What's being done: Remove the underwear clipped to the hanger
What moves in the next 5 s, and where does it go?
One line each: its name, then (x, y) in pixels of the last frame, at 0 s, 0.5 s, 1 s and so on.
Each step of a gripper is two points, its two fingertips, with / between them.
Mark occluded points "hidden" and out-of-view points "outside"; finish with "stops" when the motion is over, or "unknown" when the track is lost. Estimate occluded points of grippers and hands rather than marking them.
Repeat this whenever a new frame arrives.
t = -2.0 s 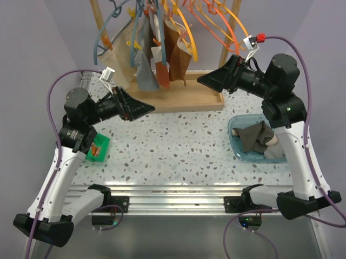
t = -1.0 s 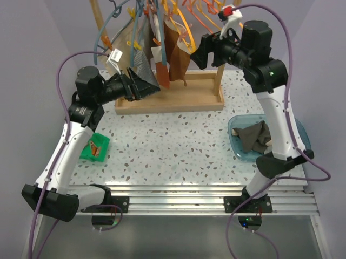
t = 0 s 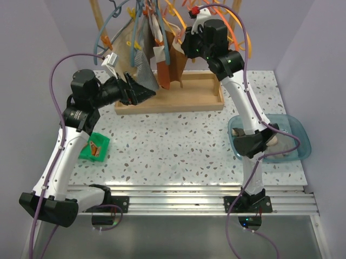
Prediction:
yellow hanger: (176, 23) (191, 18) (198, 34) (218, 52) (201, 114) (185, 134) (187, 133) stops
brown underwear: (175, 54) (182, 45) (192, 65) (208, 83) (199, 131) (187, 141) stops
pink clothespin: (180, 35) (191, 27) (203, 48) (223, 71) (200, 119) (177, 138) (180, 135) stops
pink clothespin: (163, 13) (177, 5) (187, 25) (204, 42) (187, 107) (165, 127) (169, 125) (174, 125) stops
robot's left gripper: (145, 91)/(155, 92) (145, 91)/(154, 92) (143, 93)/(153, 93) (145, 91)/(154, 92) (153, 119)/(164, 118) (155, 134)/(167, 133) (159, 138)/(173, 135) (167, 133)/(180, 130) (163, 139)/(172, 136) (168, 139)/(178, 137) (172, 132)/(181, 131)
robot's right gripper: (182, 46)/(184, 45) (194, 35)/(196, 35) (206, 56)/(208, 56) (233, 88)/(236, 87) (211, 143)/(213, 142) (193, 151)/(195, 151) stops

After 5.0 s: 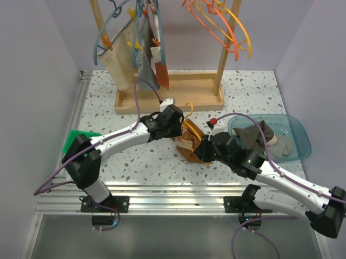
yellow hanger: (189, 133) (188, 133) (187, 132) (187, 133) (187, 133) (187, 132) (188, 132) (188, 132) (183, 132) (179, 137) (179, 137)
pink clothespin: (181, 135) (175, 137) (178, 133) (177, 136) (177, 137) (179, 132) (180, 132) (180, 132) (174, 131) (171, 134) (171, 134)
robot's left gripper: (172, 132)/(180, 131) (164, 142)/(169, 141) (160, 144)/(174, 137) (169, 131)/(186, 126) (159, 138)/(174, 132) (157, 140)/(170, 132) (165, 132)/(178, 125) (166, 135)/(176, 129) (152, 149)/(161, 145) (150, 141)/(162, 133) (157, 135)/(169, 128)
robot's right gripper: (194, 151)/(196, 151) (195, 151)/(196, 151) (195, 151)/(197, 150) (196, 151)/(198, 150) (195, 151)/(197, 151) (195, 150)/(197, 150) (196, 151)/(197, 151) (195, 151)/(197, 150) (192, 153)/(194, 152) (192, 160)/(193, 159) (190, 159)/(192, 158)

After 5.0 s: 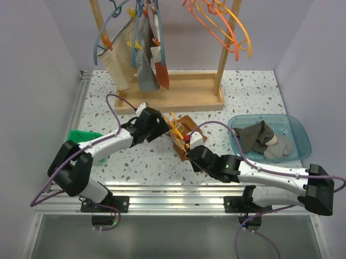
yellow hanger: (180, 137) (180, 137) (177, 137) (179, 138) (180, 142) (175, 152) (174, 157) stops
brown underwear: (186, 137) (186, 137) (185, 137) (183, 137) (182, 138) (179, 141) (178, 144) stops
pink clothespin: (171, 134) (171, 134) (169, 135) (168, 136) (166, 140) (162, 143) (162, 147) (162, 151) stops
pink clothespin: (167, 126) (167, 126) (166, 126) (167, 127) (164, 129) (160, 130) (159, 133) (158, 137) stops
robot's left gripper: (158, 135)/(170, 128) (164, 137)/(170, 133) (168, 135)/(168, 135) (166, 136)/(166, 136) (162, 135)/(162, 135) (160, 137)/(160, 137) (161, 143)/(161, 143) (144, 155)/(156, 147) (153, 133)/(167, 126) (151, 137)/(167, 134) (153, 150)/(167, 149)
robot's right gripper: (190, 160)/(192, 158) (188, 159)/(190, 158) (186, 160)/(188, 159) (183, 160)/(185, 160) (185, 162)/(197, 170) (179, 158)/(198, 160) (168, 158)/(176, 157) (168, 155)/(174, 154) (173, 156)/(183, 154) (182, 156)/(193, 155) (184, 156)/(194, 155)

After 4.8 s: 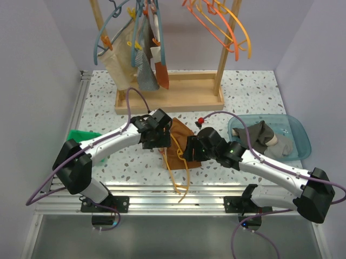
pink clothespin: (162, 151) (162, 151) (157, 147) (150, 143) (101, 145) (92, 147) (93, 145) stops
robot's left gripper: (152, 147)/(168, 146) (156, 151)/(166, 150) (162, 150)/(163, 150) (154, 142)/(154, 142) (90, 141)/(91, 141) (83, 146)/(89, 141) (100, 123)/(115, 114) (143, 121)/(158, 117) (150, 127)/(167, 125) (151, 135)/(167, 134) (145, 142)/(160, 141)
robot's right gripper: (183, 156)/(194, 155) (184, 157)/(193, 156) (186, 158)/(194, 157) (185, 159)/(193, 158) (183, 159)/(191, 158) (177, 155)/(186, 153) (175, 155)/(189, 152) (176, 154)/(193, 152) (181, 154)/(198, 153) (183, 156)/(200, 155) (182, 156)/(199, 156)

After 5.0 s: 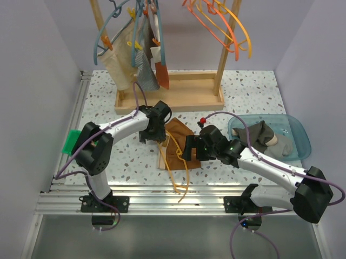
pink clothespin: (158, 137) (156, 138) (155, 138) (155, 135) (155, 132) (154, 130) (147, 130) (119, 140) (92, 151) stops
robot's left gripper: (146, 142)/(160, 141) (146, 141)/(155, 139) (151, 140)/(156, 139) (153, 136)/(158, 135) (153, 140)/(158, 139) (156, 135)/(157, 135) (146, 130)/(148, 130) (85, 143)/(87, 141) (87, 151)/(93, 146) (88, 136)/(101, 125) (101, 126)/(113, 116)
robot's right gripper: (182, 156)/(199, 156) (182, 157)/(199, 156) (182, 158)/(198, 157) (182, 159)/(198, 157) (181, 160)/(198, 158) (181, 160)/(198, 158) (182, 160)/(198, 159) (179, 160)/(196, 158) (177, 158)/(194, 156) (181, 158)/(198, 156) (178, 173)/(190, 173)

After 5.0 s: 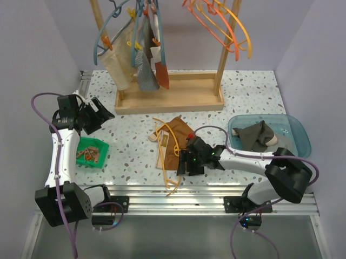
yellow hanger: (170, 153) (166, 153) (166, 152) (171, 147) (188, 137) (192, 133) (181, 147) (175, 157) (180, 154) (182, 151) (182, 149)
robot's left gripper: (101, 126)/(114, 116) (106, 124)/(120, 115) (105, 124)/(118, 116) (104, 125)/(118, 117) (105, 128)/(119, 119) (115, 129)/(127, 121) (133, 124)/(145, 122) (138, 128)/(148, 131) (147, 136)/(149, 138) (150, 139)/(150, 140) (150, 135)/(151, 136)
robot's right gripper: (177, 174)/(189, 174) (166, 175)/(170, 178) (167, 174)/(169, 177) (175, 170)/(175, 170) (206, 159)/(206, 159) (212, 144)/(213, 144) (205, 161)/(206, 161) (203, 165)/(204, 165) (212, 159)/(212, 158) (208, 156)/(220, 147) (205, 151)/(222, 145)

